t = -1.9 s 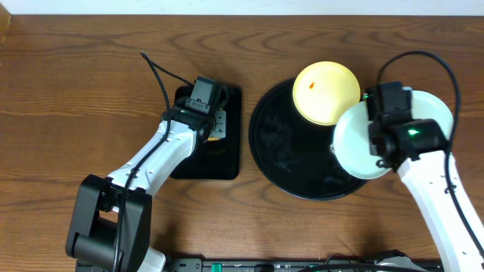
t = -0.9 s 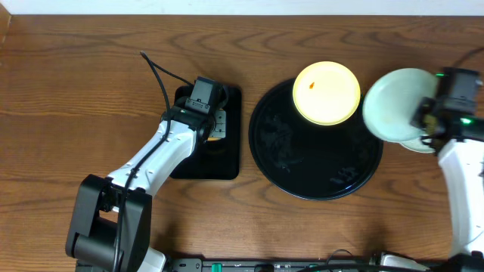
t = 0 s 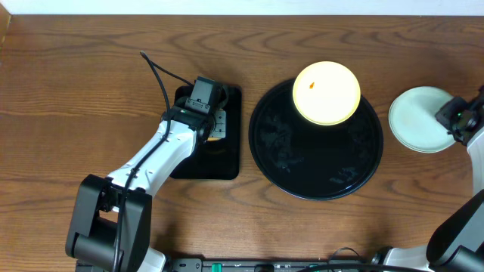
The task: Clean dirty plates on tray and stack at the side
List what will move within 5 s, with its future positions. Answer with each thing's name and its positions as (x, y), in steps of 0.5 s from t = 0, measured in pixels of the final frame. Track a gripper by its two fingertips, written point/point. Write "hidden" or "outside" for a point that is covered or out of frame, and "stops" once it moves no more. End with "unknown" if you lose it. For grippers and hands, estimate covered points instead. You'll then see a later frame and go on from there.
yellow plate: (326, 93) (326, 93) (323, 94) (306, 111) (302, 122) stops
orange sponge: (215, 125) (215, 125) (215, 125) (215, 125) (216, 128) (221, 119) (223, 111) (225, 116) (234, 128) (243, 123) (283, 117)
robot's left gripper: (210, 122)/(212, 122) (210, 122)/(212, 122) (210, 122)/(212, 122) (210, 123)/(211, 123) (213, 127)/(214, 127) (217, 127)/(218, 127) (221, 109)/(222, 109) (222, 114)/(223, 114) (237, 127)/(238, 127) (232, 115)/(233, 115) (279, 107)/(280, 108)
robot's right gripper: (449, 113)/(458, 121) (368, 102)/(379, 107) (343, 112)/(349, 115) (334, 120)/(334, 120) (332, 132)/(332, 132) stops

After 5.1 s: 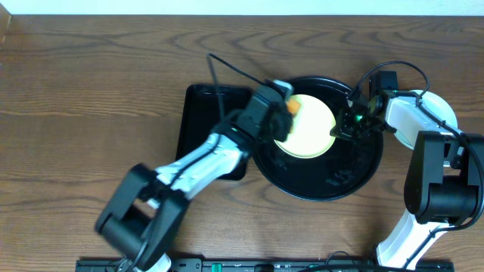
yellow plate: (302, 126) (303, 128) (303, 128) (302, 131) (302, 131) (305, 130) (323, 115) (335, 103) (339, 97) (344, 91) (367, 91)
orange sponge: (288, 116) (299, 131) (282, 119) (280, 118) (284, 122) (241, 122) (223, 121) (217, 122) (209, 123) (200, 124) (221, 122)
black rectangular tray: (215, 132) (215, 132) (215, 132) (215, 132) (215, 132) (193, 133) (181, 135) (179, 135) (179, 135) (179, 134) (197, 132)
robot's left gripper: (286, 112)/(287, 112) (300, 130)/(301, 130) (281, 117)/(282, 117) (277, 107)/(278, 107) (286, 116)/(288, 116) (237, 121)/(238, 121) (219, 120)/(220, 120) (213, 107)/(214, 107) (182, 111)/(183, 111) (199, 123)/(200, 123) (222, 120)/(223, 119)
robot's right gripper: (332, 134)/(332, 134) (332, 137)/(332, 137) (332, 139)/(332, 139) (332, 139)/(332, 139) (332, 139)/(332, 139) (332, 135)/(332, 135) (361, 111)/(361, 111) (379, 97)/(379, 97) (375, 85)/(375, 85) (380, 86)/(380, 86) (405, 90)/(405, 90)

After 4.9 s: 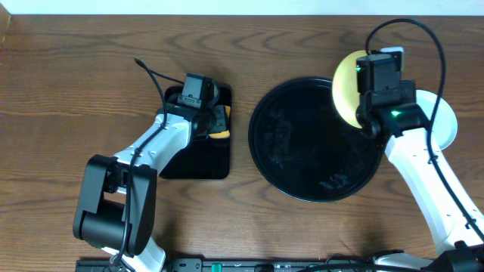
yellow plate: (361, 90) (399, 95) (437, 100) (434, 110) (425, 120) stops
orange sponge: (219, 122) (231, 118) (230, 121) (227, 116) (225, 110) (219, 122) (211, 128) (220, 129) (221, 133) (223, 130) (223, 128)
black rectangular tray: (196, 132) (206, 131) stops
robot's left gripper: (220, 120)/(221, 120) (231, 116)/(232, 116) (230, 119)/(231, 119) (221, 122)/(222, 122) (224, 109)/(224, 109) (218, 122)/(219, 121) (210, 127)/(210, 127) (218, 128)/(219, 127) (219, 133)/(221, 132) (203, 129)/(217, 124) (209, 124)/(220, 120)
robot's right gripper: (400, 88)/(400, 88) (438, 99)/(438, 99) (478, 117)/(479, 118) (428, 120)/(438, 127) (416, 121)/(423, 126) stops

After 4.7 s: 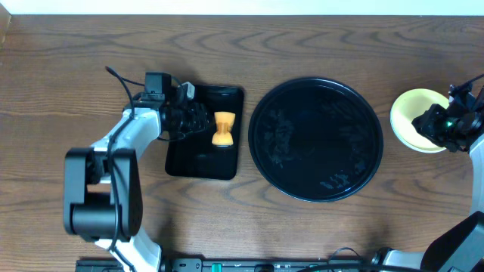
orange sponge: (223, 128) (221, 128) (213, 128) (206, 128) stops
robot's left gripper: (200, 126)/(214, 121) (212, 127)/(222, 125) (215, 129)/(216, 128) (197, 123)/(198, 123) (193, 123)/(201, 123) (162, 136)/(189, 131) (139, 156)/(167, 147) (132, 167)/(162, 157) stops
robot's right gripper: (414, 121)/(420, 125) (414, 122)/(419, 126) (414, 123)/(419, 126) (414, 123)/(419, 126) (412, 123)/(419, 128) (380, 126)/(409, 137) (353, 125)/(391, 129) (365, 142)/(409, 148) (366, 154)/(410, 160) (372, 142)/(418, 147) (378, 146)/(426, 148)

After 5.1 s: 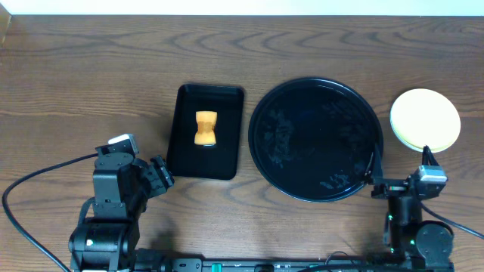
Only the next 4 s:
robot's left gripper: (132, 168)/(163, 158) (132, 168)/(163, 158) (132, 168)/(163, 158) (133, 169)/(163, 159) (132, 164)/(161, 156) (131, 158)/(161, 153) stops
robot's right gripper: (374, 145)/(421, 147) (358, 155)/(401, 154) stops

